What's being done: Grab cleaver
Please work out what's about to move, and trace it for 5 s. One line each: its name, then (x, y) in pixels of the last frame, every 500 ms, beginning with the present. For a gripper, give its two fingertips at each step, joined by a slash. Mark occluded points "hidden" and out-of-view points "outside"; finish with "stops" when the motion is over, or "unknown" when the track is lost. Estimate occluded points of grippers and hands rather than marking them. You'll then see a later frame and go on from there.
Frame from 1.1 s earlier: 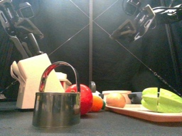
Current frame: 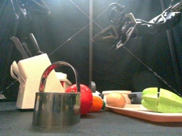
cream knife block: (39, 83) (39, 83) (39, 83) (39, 83) (39, 83) (39, 83) (40, 84) (42, 84) (43, 84) (44, 84) (45, 84)
cleaver with dark handle: (33, 66) (33, 66) (33, 66) (33, 66) (33, 66) (33, 66) (34, 67) (35, 67) (36, 67) (37, 68) (38, 68)
knife with gray handle: (26, 59) (26, 59) (26, 59) (26, 59) (26, 59) (26, 59) (27, 59) (29, 60) (30, 61) (31, 61) (32, 62)
knife with black handle: (39, 55) (39, 55) (39, 55) (39, 55) (39, 55) (39, 55) (40, 55) (41, 56) (42, 56) (43, 57) (43, 58)
white plastic utensils: (18, 75) (18, 75) (18, 75) (18, 75) (18, 75) (18, 75) (19, 75) (21, 75) (22, 76) (24, 76) (25, 77)
robot's left gripper: (49, 11)/(47, 2) (43, 16)/outside (30, 33)/(29, 20) (20, 40)/(21, 30) (20, 46)/(21, 37) (26, 48)/(29, 40) (28, 49)/(30, 45) (32, 52)/(34, 49) stops
robot's right gripper: (98, 35)/(96, 39) (92, 38)/(91, 43) (83, 39)/(82, 48) (70, 40)/(70, 48) (62, 45)/(62, 54) (60, 47)/(61, 55) (59, 48)/(60, 56) (56, 44)/(57, 52) (52, 46)/(53, 50) (51, 53)/(52, 56) (50, 53)/(50, 56)

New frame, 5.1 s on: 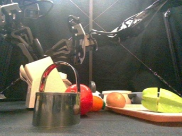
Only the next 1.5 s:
cleaver with dark handle: (38, 68) (35, 62) (33, 60) (33, 60)
robot's left gripper: (34, 51)/(35, 47) (34, 45)/(35, 41) (32, 43)/(32, 37) (31, 43)/(32, 38)

